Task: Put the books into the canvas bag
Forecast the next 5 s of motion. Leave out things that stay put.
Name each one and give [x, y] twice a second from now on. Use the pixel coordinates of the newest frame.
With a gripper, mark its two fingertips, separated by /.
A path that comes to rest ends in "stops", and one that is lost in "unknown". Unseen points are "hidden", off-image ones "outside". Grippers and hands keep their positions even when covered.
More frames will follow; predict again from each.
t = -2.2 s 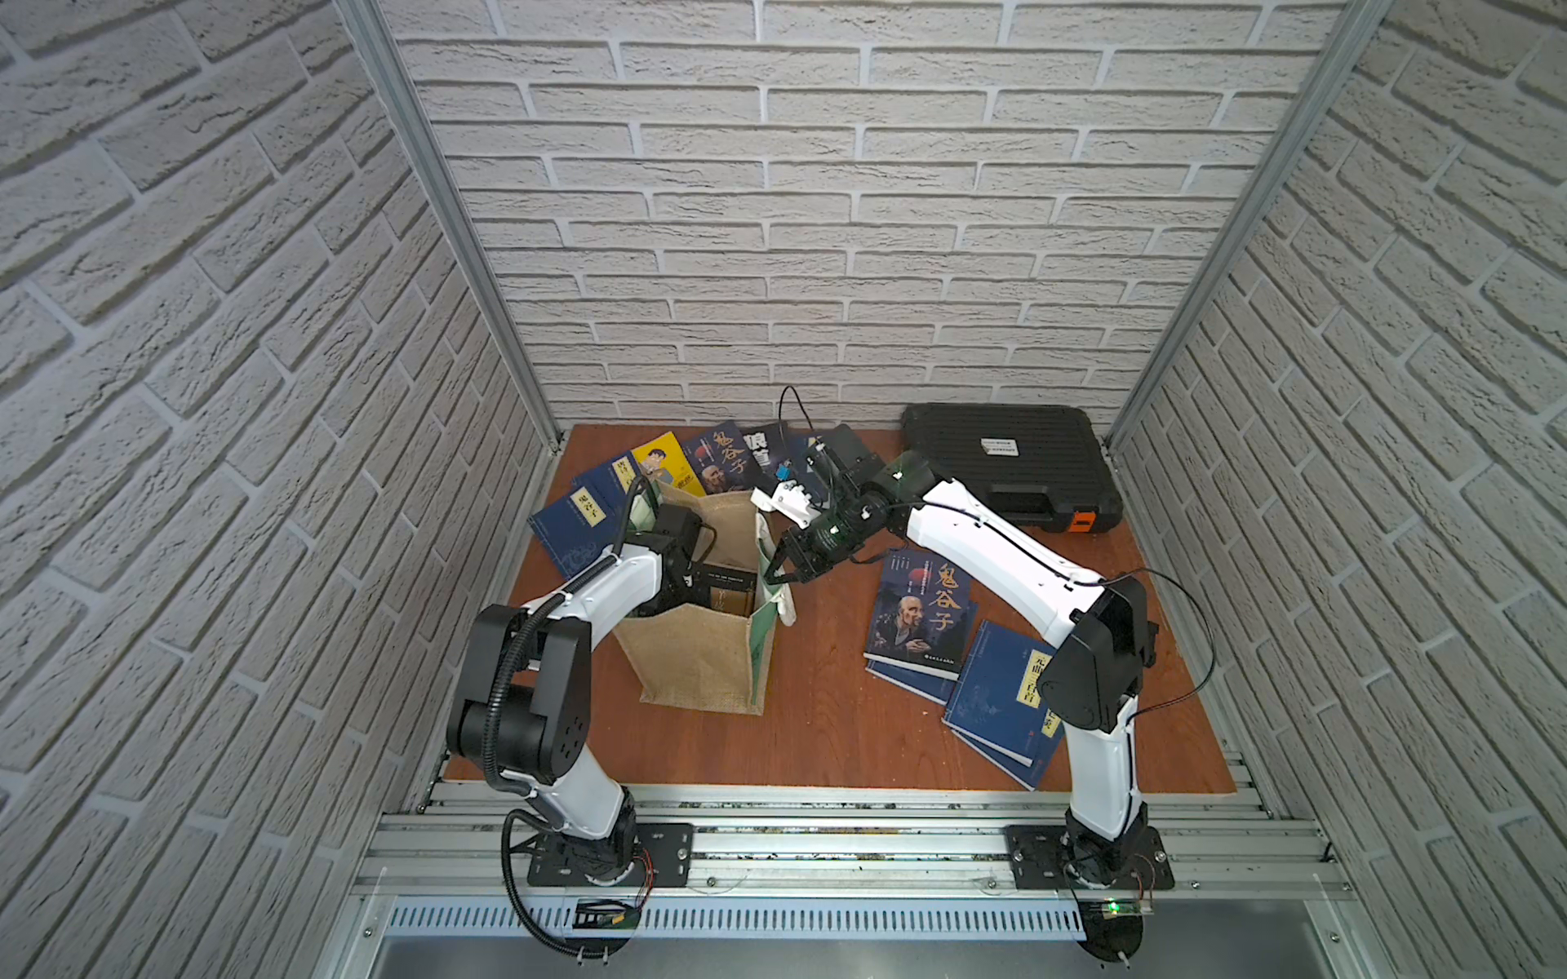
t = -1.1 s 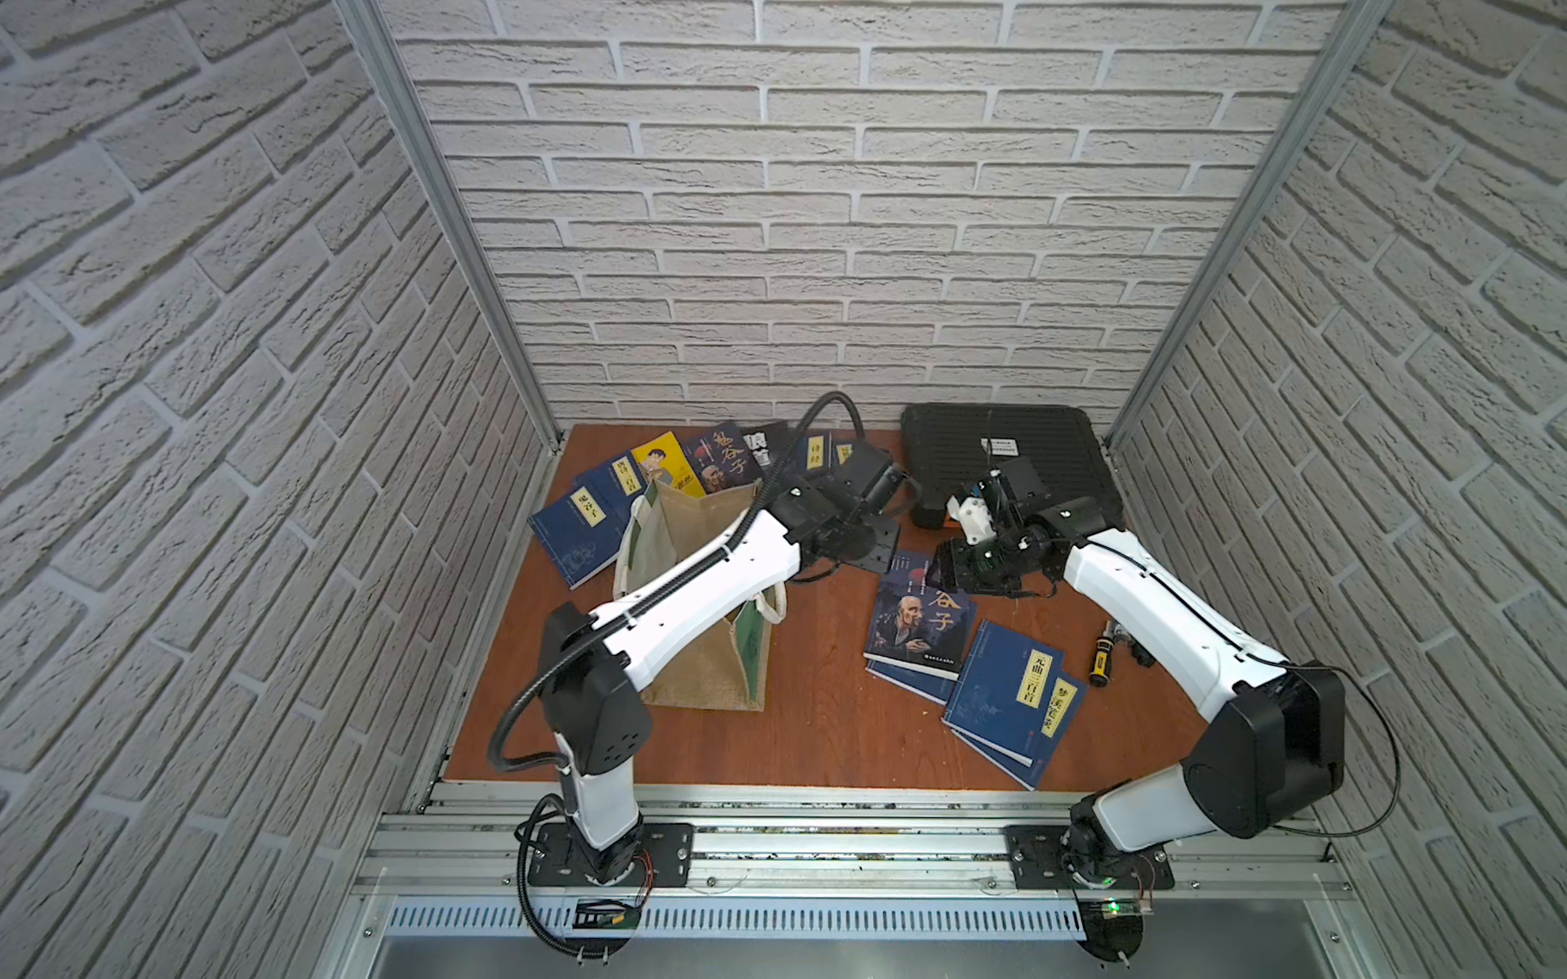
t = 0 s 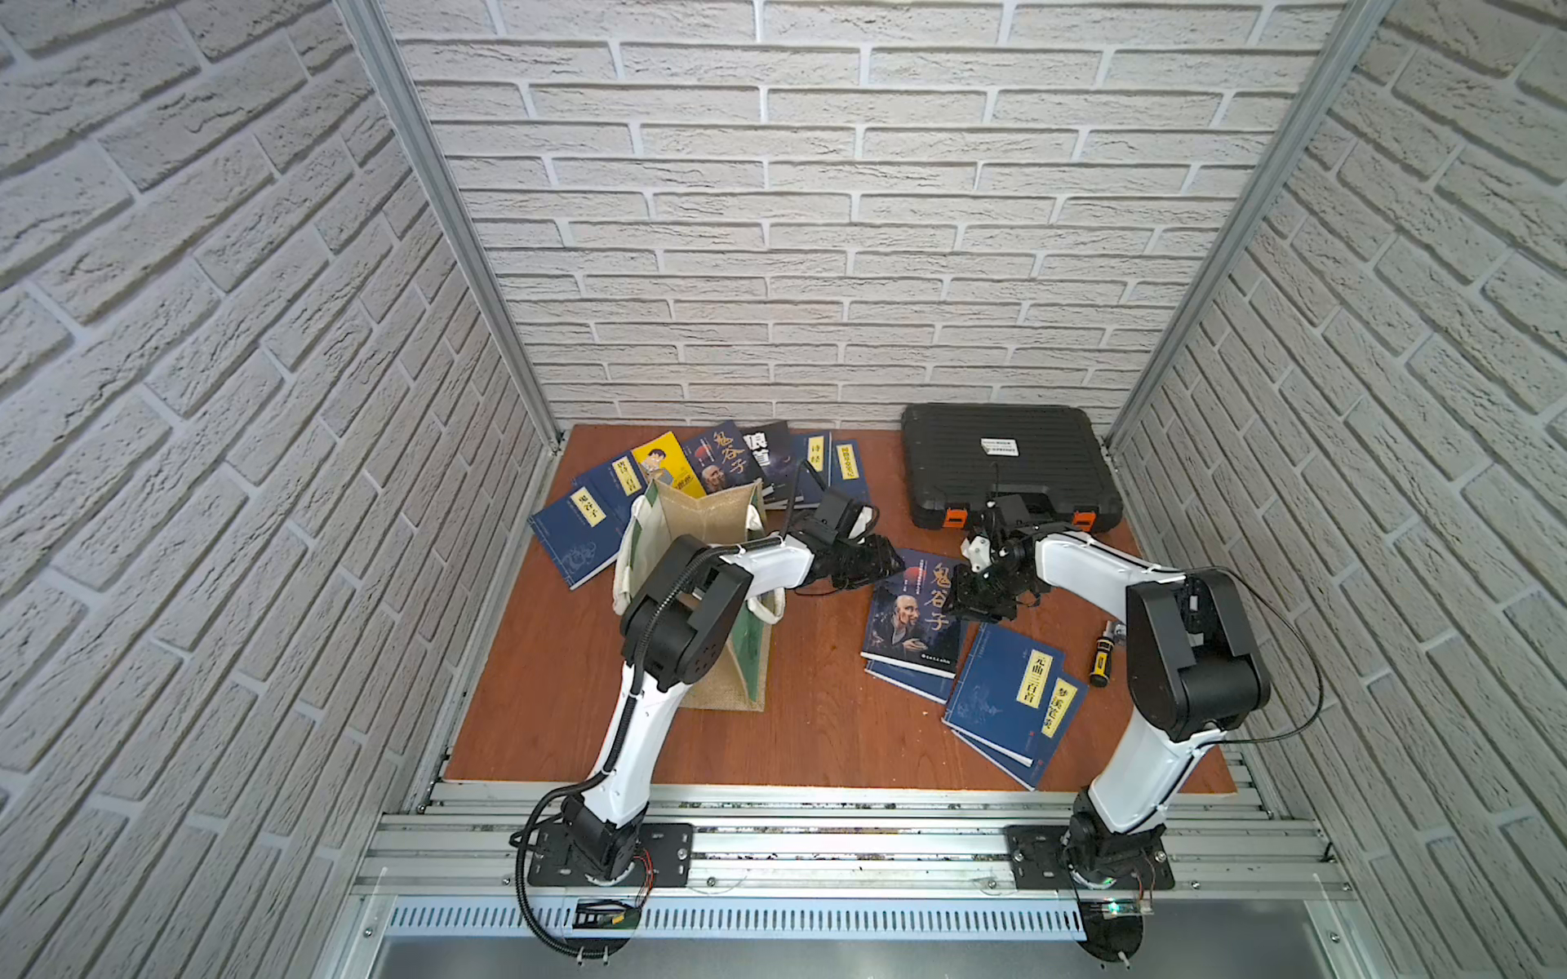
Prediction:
dark book with portrait cover: [913, 609] [899, 577] [884, 545] [719, 527] [657, 532] [666, 523] [684, 510] [698, 517] [706, 552] [718, 569] [722, 574]
robot's left gripper: [886, 577]/[908, 570] [899, 570]/[904, 568] [888, 521]/[894, 521] [705, 476]/[714, 478] [623, 508]/[634, 509] [663, 466]/[673, 466] [661, 443]/[670, 442] [689, 486]/[698, 486] [694, 515]/[702, 515] [710, 527]/[717, 526] [718, 551]/[724, 549]
robot's right gripper: [942, 613]/[956, 617] [939, 611]/[952, 615] [946, 560]/[968, 566] [858, 539]/[883, 539] [746, 570]/[776, 566] [752, 572]/[764, 570] [758, 569]/[759, 569] [769, 564]/[770, 564] stops

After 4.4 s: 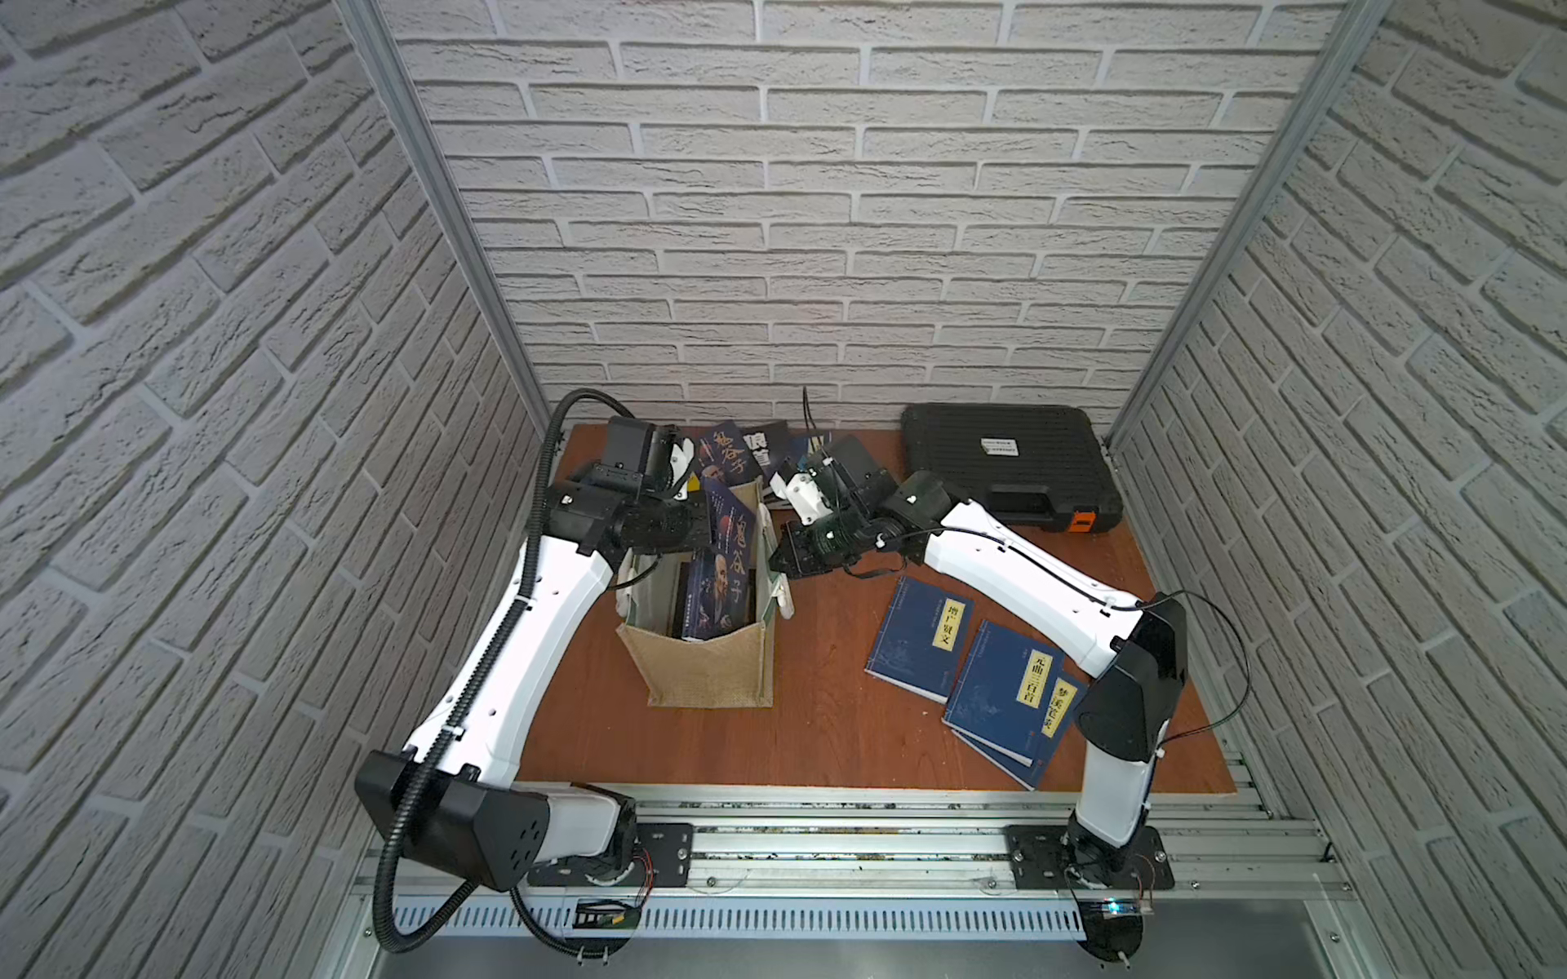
blue book with yellow label: [921, 639] [921, 639] [921, 639] [921, 639] [921, 639] [921, 639] [921, 639] [921, 639] [919, 639] [901, 638] [852, 637]
blue book with yellow label: [1004, 693] [1004, 693] [1004, 693] [1004, 693] [1004, 693] [1004, 693] [1004, 693] [1004, 693] [1000, 691] [978, 683] [932, 671]
robot's left gripper: [706, 526]/[713, 525] [724, 543]/[730, 540] [703, 559]/[719, 554] [712, 519]/[719, 519] [687, 620]/[708, 617] [681, 561]/[706, 558] [770, 530]/[799, 537] [900, 614]/[929, 627] [971, 636]/[998, 646] [930, 624]/[961, 630] [860, 638]/[892, 640]
robot's right gripper: [773, 563]/[774, 563] [775, 561]/[776, 561] [777, 559]/[778, 559] [778, 558]/[779, 558] [781, 555]/[782, 555] [777, 554]/[792, 552] [870, 550]/[899, 549] [1011, 647]/[1057, 664] [1020, 668]/[1059, 689] [988, 666]/[1018, 680] [941, 654]/[964, 660]

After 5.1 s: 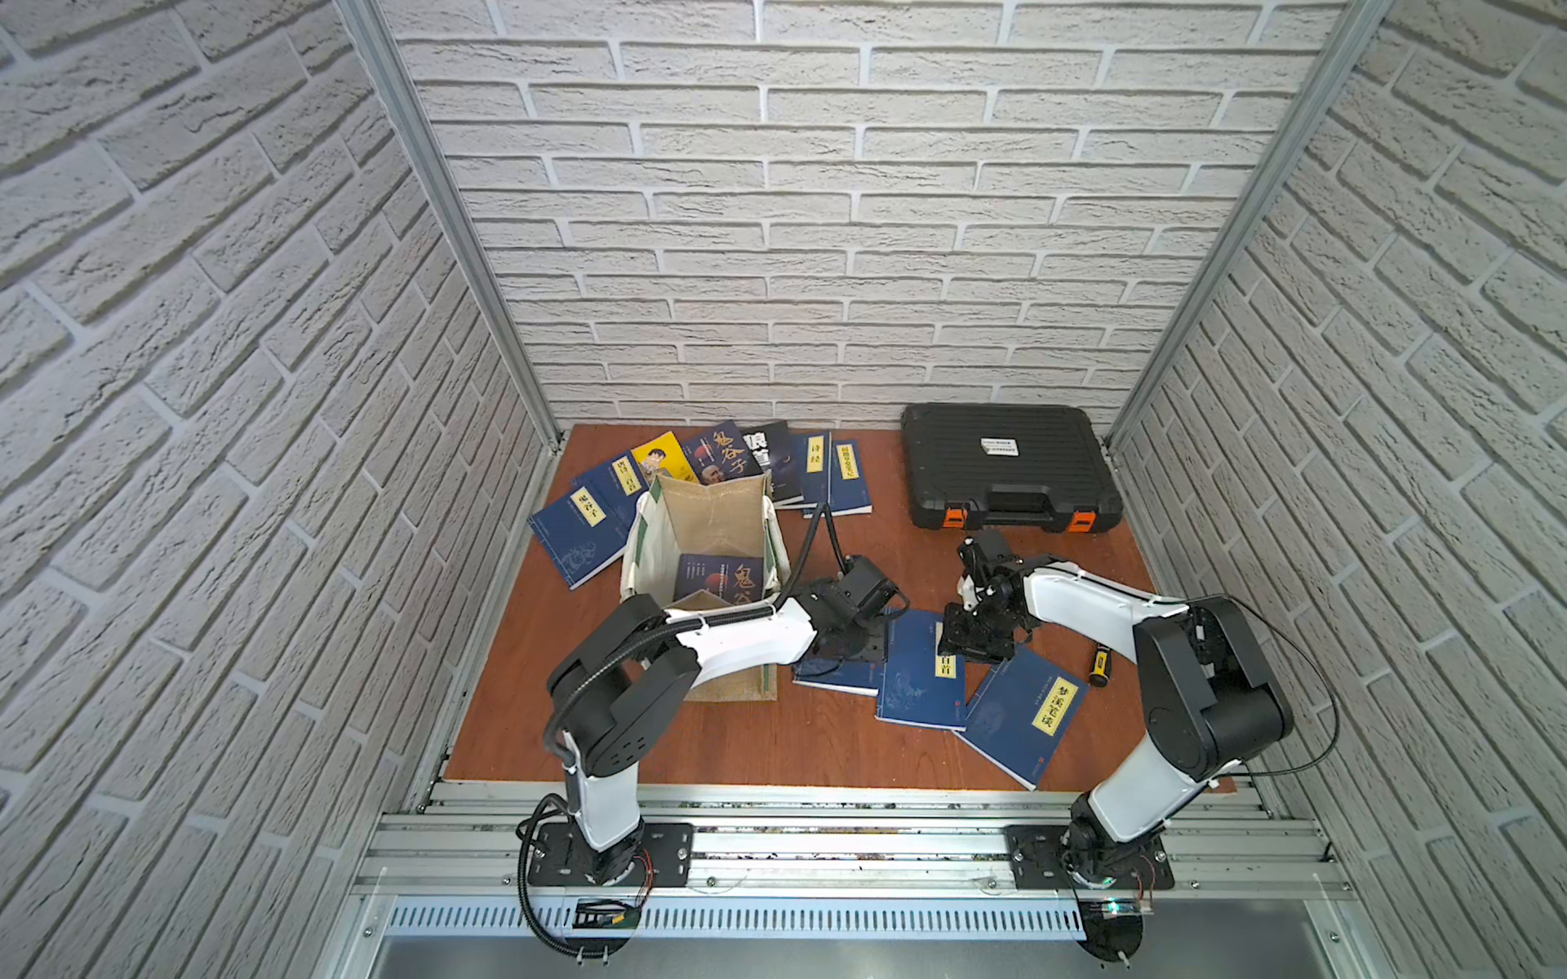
blue book with yellow label: [923, 668] [923, 668] [932, 670] [945, 674] [952, 677] [949, 673] [947, 669] stops
blue book with yellow label: [1021, 715] [1021, 715] [1021, 715] [1025, 720] [1041, 739] stops
robot's left gripper: [854, 642]/[885, 644] [884, 692]/[909, 693] [882, 695]/[911, 690] [906, 684]/[927, 677] [897, 683]/[922, 672] [922, 669]/[942, 661] [938, 665]/[953, 660] [905, 610]/[935, 611] [913, 632]/[942, 633] [928, 629]/[945, 623] [936, 644]/[952, 642]
robot's right gripper: [939, 654]/[961, 659] [943, 661]/[962, 665] [945, 665]/[963, 669] [966, 671]/[982, 676] [977, 688]/[1007, 697] [980, 697]/[999, 703] [969, 674]/[988, 681] stops

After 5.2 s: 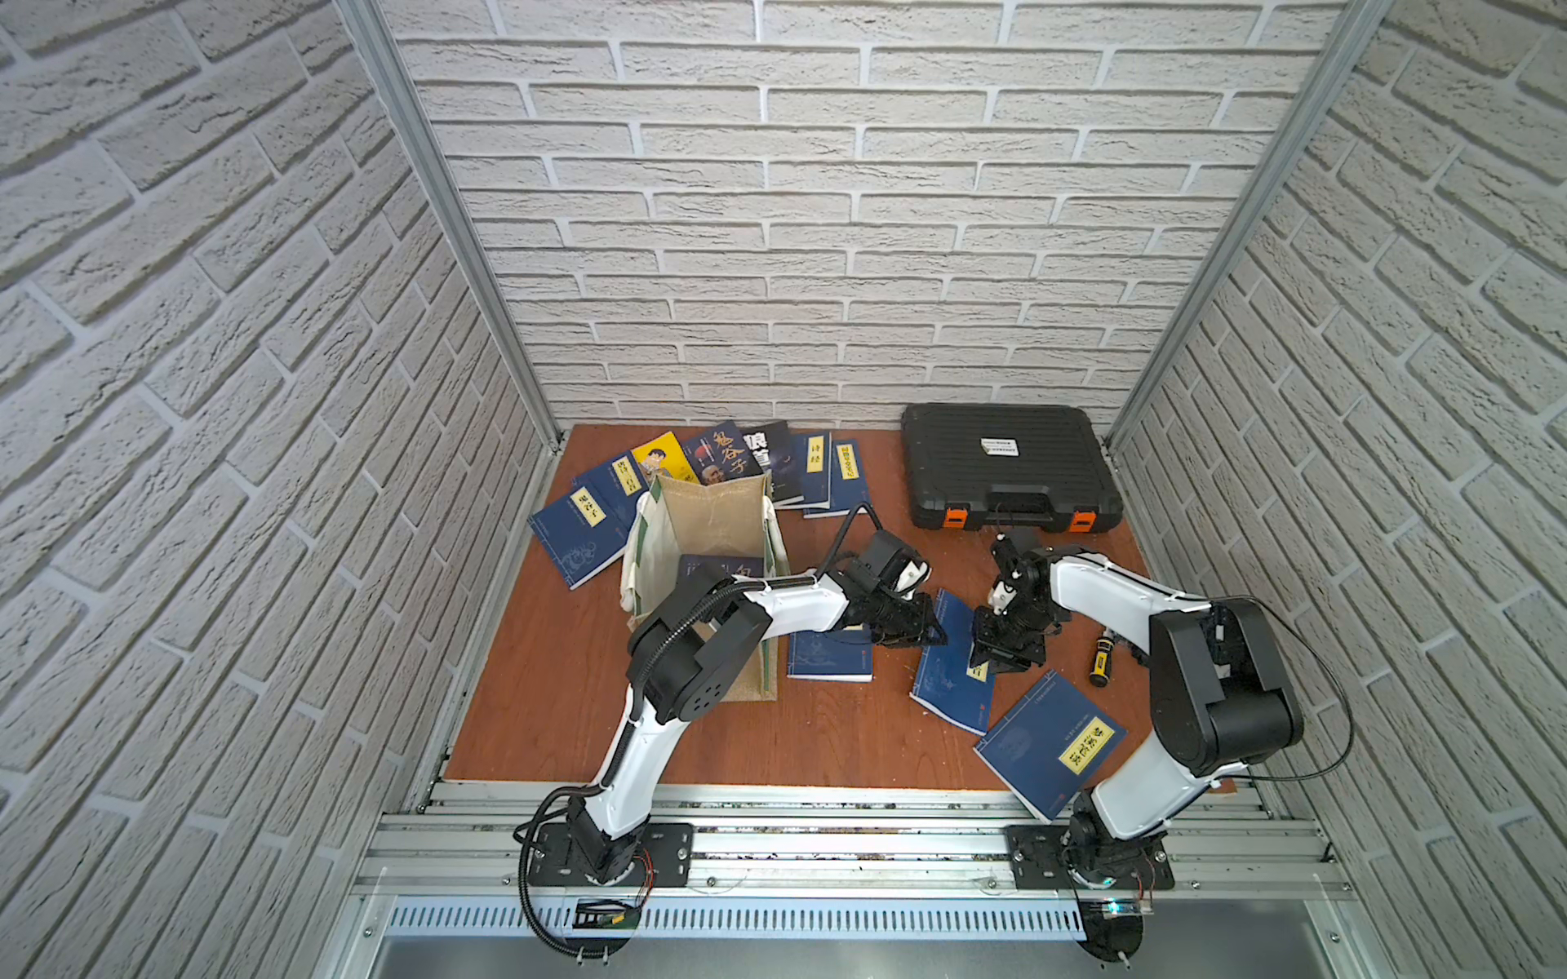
blue book with yellow label: [957, 661] [933, 605] [759, 514] [732, 509] [704, 504] [713, 528] [727, 551] [729, 567] [724, 584] stops
robot's left gripper: [942, 644]/[948, 643] [920, 588]/[924, 587] [746, 509]/[752, 510] [615, 561]/[622, 561] [645, 515]/[651, 515] [700, 518]/[705, 517] [712, 535]/[717, 534] [721, 555]/[725, 554] [698, 574]/[718, 569] [676, 512]/[704, 509] [826, 538]/[853, 547]
robot's right gripper: [970, 666]/[988, 672] [967, 586]/[986, 592] [907, 563]/[930, 567] [750, 567]/[779, 565] [770, 571]/[771, 571] [784, 570]/[785, 570] [783, 568]/[783, 568] [783, 568]/[783, 568] [781, 568]/[785, 568] [793, 565]/[816, 563] [940, 608]/[982, 615]

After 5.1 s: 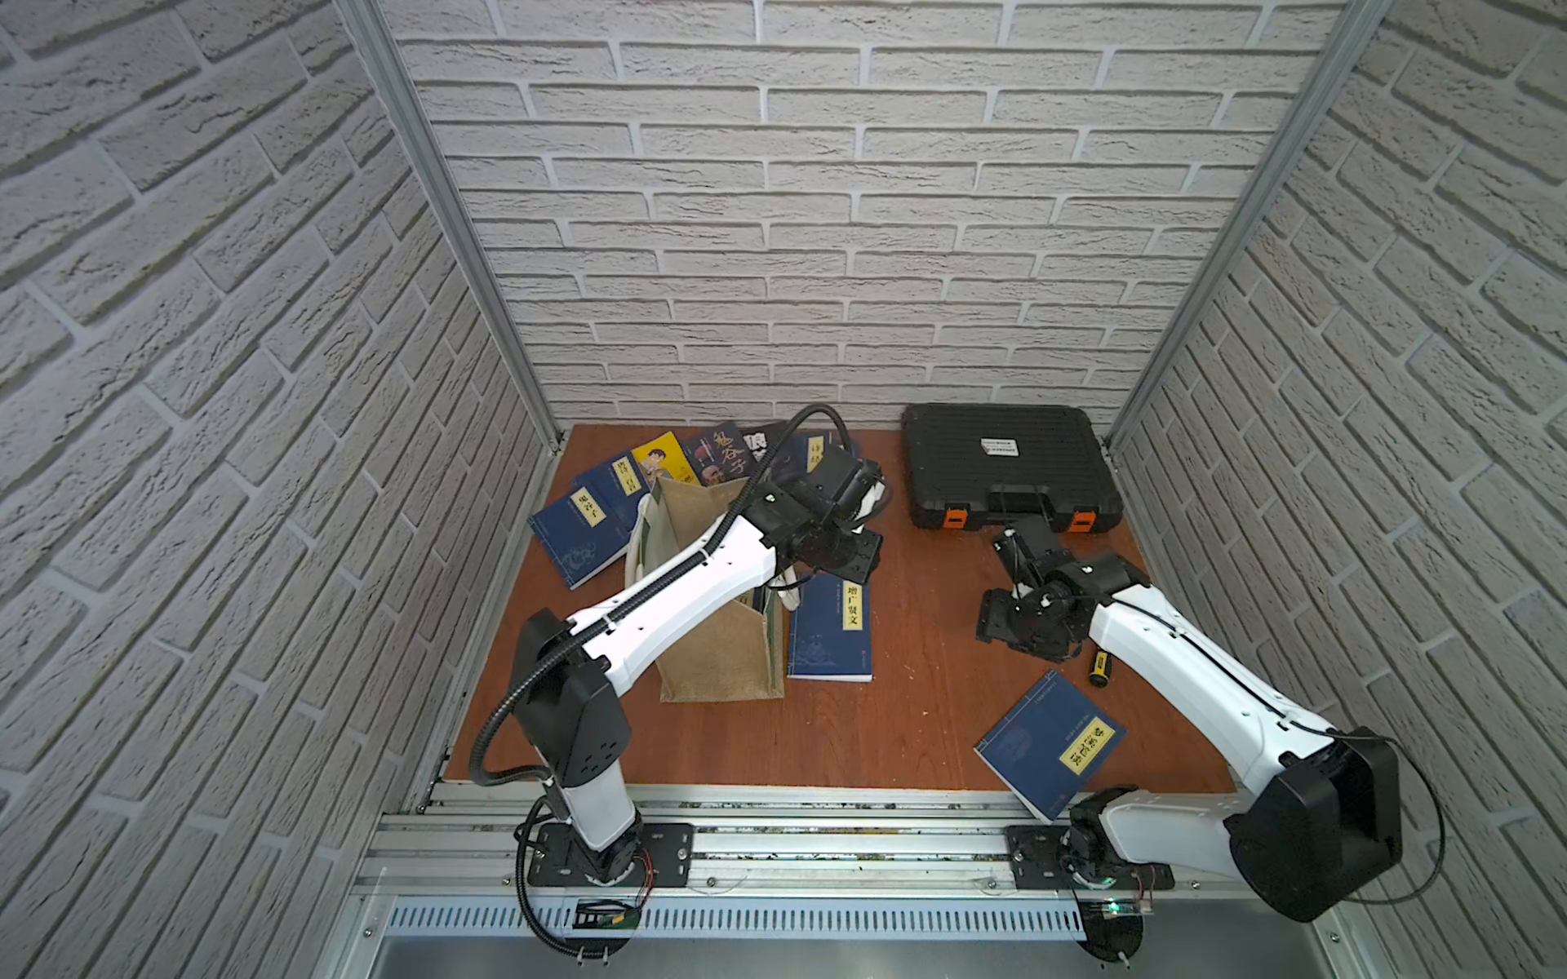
blue book with yellow label: [1050, 744] [1050, 744] [1050, 744] [1050, 744] [1044, 737] [1013, 702] [996, 686] [996, 685] [994, 682] [989, 677] [922, 617]
robot's left gripper: [849, 551]/[875, 560] [882, 591]/[907, 600] [860, 628]/[885, 634] [906, 635]/[931, 644] [899, 642]/[923, 651] [891, 641]/[915, 649] [893, 639]/[919, 647] [930, 665]/[958, 666] [965, 664]/[988, 657] [981, 662]/[984, 661] [936, 602]/[940, 602]
robot's right gripper: [979, 630]/[1023, 643] [1004, 684]/[1039, 702] [895, 622]/[925, 631] [997, 653]/[1038, 675] [1015, 685]/[1049, 709] [970, 647]/[1002, 664] [981, 619]/[1016, 640] [1021, 682]/[1047, 699] [1023, 683]/[1039, 693] [1019, 681]/[1034, 690] [1006, 595]/[1024, 608]

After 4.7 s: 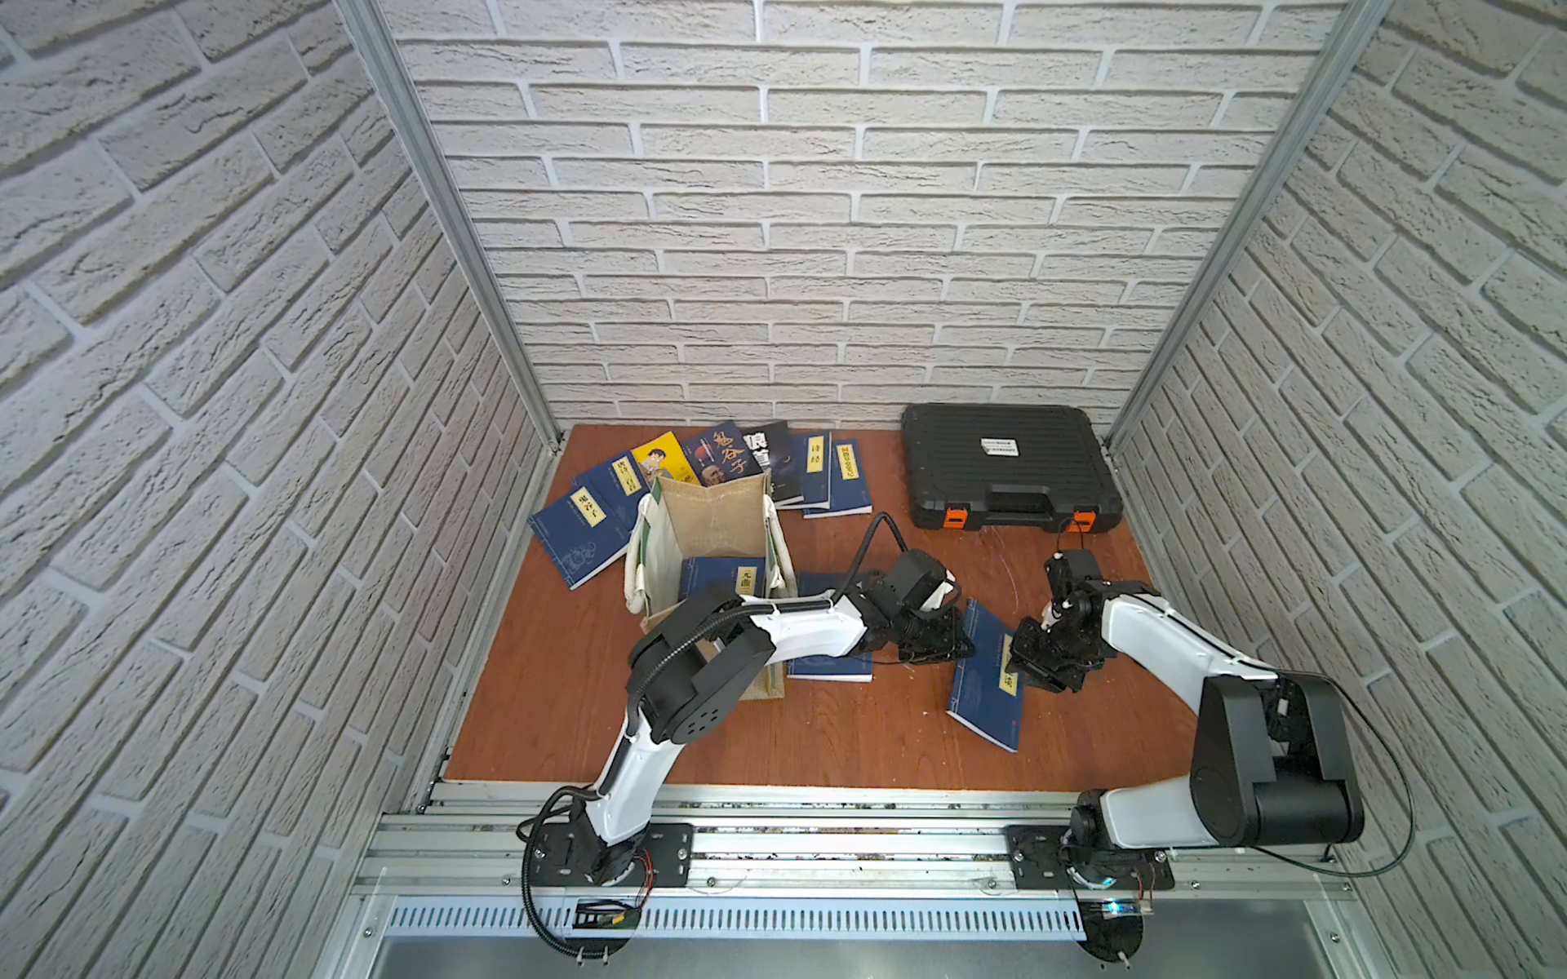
blue book with yellow label: [987, 676] [878, 578] [762, 528] [677, 528] [673, 517] [695, 536] [718, 555] [725, 571] [722, 584] [720, 592] hidden
robot's left gripper: [973, 655]/[976, 654] [883, 539]/[887, 539] [729, 528]/[734, 529] [649, 545]/[655, 545] [669, 497]/[675, 497] [703, 532]/[707, 531] [719, 544]/[723, 543] [714, 572]/[717, 571] [688, 551]/[707, 546] [738, 517]/[761, 519] [851, 562]/[879, 571]
robot's right gripper: [1006, 671]/[1024, 682] [994, 571]/[1012, 583] [819, 545]/[841, 545] [743, 561]/[764, 559] [764, 571]/[781, 569] [779, 559]/[799, 556] [773, 567]/[794, 565] [783, 565]/[804, 563] [802, 566]/[823, 566] [838, 567]/[860, 567] [896, 597]/[919, 600]

